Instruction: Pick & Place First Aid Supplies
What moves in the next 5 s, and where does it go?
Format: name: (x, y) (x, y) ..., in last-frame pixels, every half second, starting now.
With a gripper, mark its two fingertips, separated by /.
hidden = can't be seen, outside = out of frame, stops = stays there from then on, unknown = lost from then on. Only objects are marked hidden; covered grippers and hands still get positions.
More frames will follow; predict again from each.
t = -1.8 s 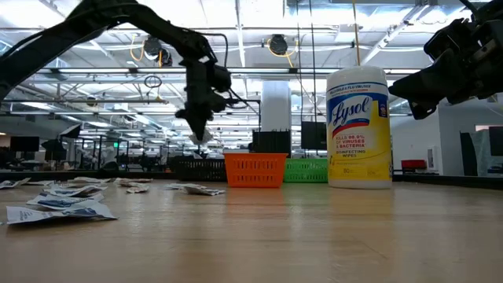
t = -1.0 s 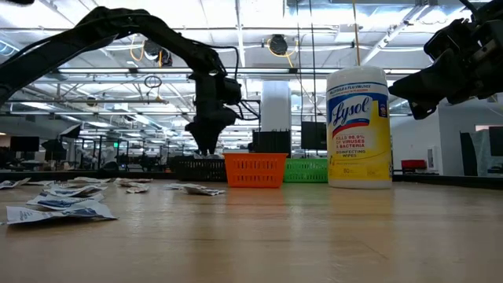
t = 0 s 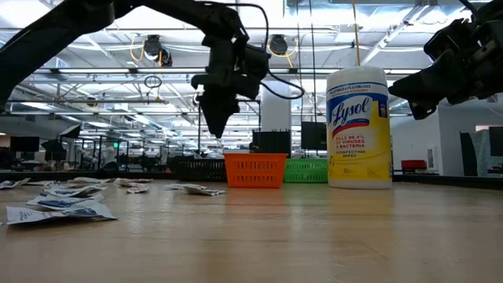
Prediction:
white first aid packet: (184, 186) (184, 186) (184, 186) (184, 186) (183, 184) (177, 154) (189, 128) (238, 126) (252, 147) (253, 162) (253, 177)
robot's left gripper: (217, 138)/(211, 134) (203, 133)/(193, 129) (190, 141)/(179, 137) (184, 182)/(174, 182) (185, 194)/(180, 195) (176, 159)/(176, 159) (189, 134)/(189, 134) (236, 130)/(236, 130) (252, 151)/(252, 151) (252, 148)/(257, 143) (219, 134)/(234, 129)

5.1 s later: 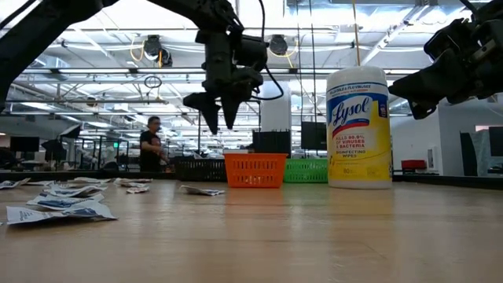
white and red packet: (138, 189) (138, 189) (138, 189) (138, 189) (129, 186) (140, 153) (157, 136) (205, 130) (237, 137) (243, 154) (248, 171)
robot's left gripper: (214, 134)/(229, 129) (177, 143)/(198, 139) (128, 154)/(154, 153) (124, 190)/(151, 191) (133, 195)/(143, 195) (154, 159)/(154, 158) (165, 138)/(165, 138) (214, 134)/(214, 134) (248, 150)/(248, 150) (257, 161)/(258, 161) (248, 156)/(250, 155)

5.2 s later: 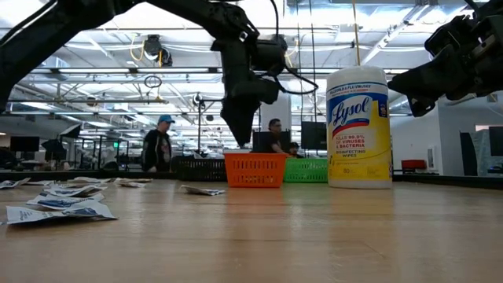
white and red packet: (75, 186) (75, 186) (75, 186) (75, 186) (75, 186) (76, 183) (80, 172) (108, 127) (160, 120) (203, 133) (244, 149)
robot's left gripper: (243, 147)/(248, 144) (226, 146)/(233, 142) (165, 146)/(171, 142) (97, 155)/(104, 152) (94, 179)/(104, 177) (89, 189)/(98, 191) (92, 186)/(93, 186) (122, 137)/(122, 137) (168, 131)/(169, 131) (228, 133)/(229, 133) (251, 155)/(252, 155)

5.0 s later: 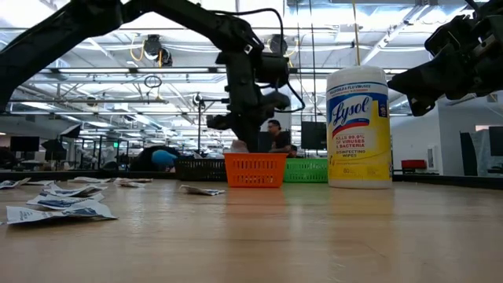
white and red packet: (244, 149) (247, 172) stops
robot's left gripper: (251, 155)/(252, 155) (253, 159)/(262, 157) (235, 143)/(252, 139) (218, 141)/(232, 139) (167, 143)/(188, 143) (125, 143)/(149, 144) (118, 180)/(143, 181) (122, 189)/(138, 191) (131, 191)/(133, 191) (132, 176)/(141, 176) (113, 181)/(137, 182)

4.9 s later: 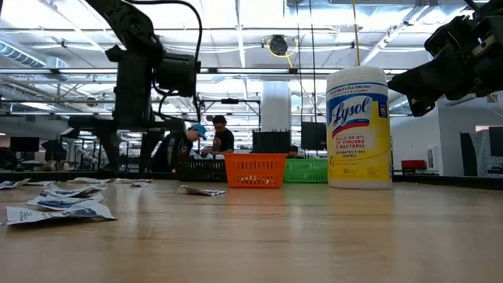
white and red packet: (137, 183) (136, 183) (134, 180) (156, 159) (178, 138) (211, 129) (242, 146) (246, 166) (248, 175) stops
robot's left gripper: (116, 177)/(141, 177) (125, 189)/(140, 189) (131, 188)/(131, 188) (117, 153)/(117, 153) (141, 134)/(141, 134) (217, 129)/(217, 129) (246, 148)/(246, 148) (246, 161)/(255, 159) (244, 146)/(263, 138) (226, 143)/(238, 134) (151, 146)/(159, 141)

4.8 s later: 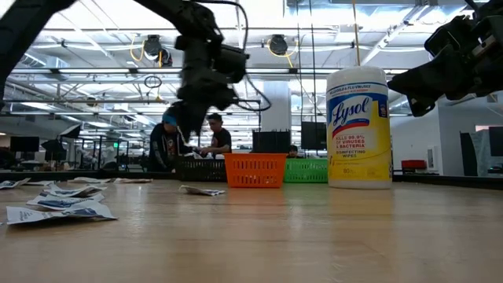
white and red packet: (40, 183) (40, 183) (40, 183) (40, 183) (40, 183) (39, 183) (49, 179) (63, 155) (101, 139) (158, 137) (217, 136)
robot's left gripper: (186, 142)/(196, 135) (95, 152)/(104, 150) (31, 159)/(51, 165) (29, 165)/(55, 175) (22, 178)/(51, 188) (41, 185)/(49, 187) (57, 186)/(58, 186) (79, 148)/(79, 148) (88, 126)/(88, 126) (161, 126)/(161, 126) (225, 126)/(225, 126)

